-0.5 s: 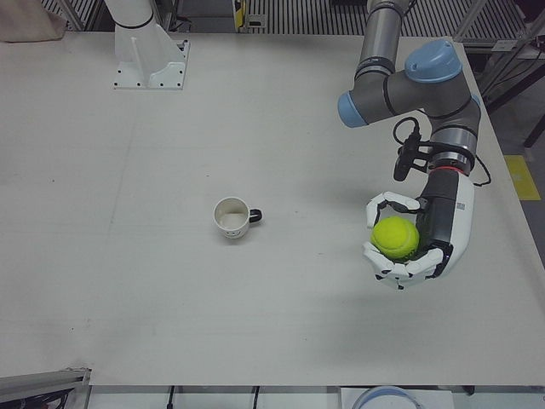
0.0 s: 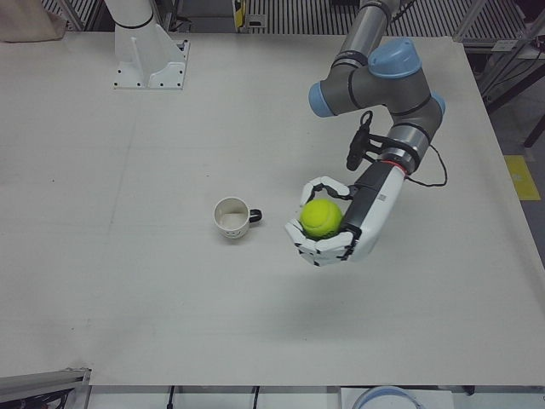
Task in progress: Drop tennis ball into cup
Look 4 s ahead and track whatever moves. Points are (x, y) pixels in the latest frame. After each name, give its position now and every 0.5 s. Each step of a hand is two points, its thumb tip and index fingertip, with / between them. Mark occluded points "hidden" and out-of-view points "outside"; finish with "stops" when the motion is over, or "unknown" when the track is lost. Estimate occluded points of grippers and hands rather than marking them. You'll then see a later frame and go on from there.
yellow tennis ball: (321, 219) (285, 213) (248, 206) (221, 202) (223, 205) (228, 208) (233, 212) (234, 216) (235, 220)
five-fingered robot hand: (302, 204)/(291, 221) (270, 199)/(259, 213) (238, 193)/(227, 206) (214, 190)/(202, 202) (215, 191)/(198, 212) (215, 191)/(197, 216) (227, 192)/(212, 217) (284, 214)/(265, 236) (341, 236)/(318, 254)

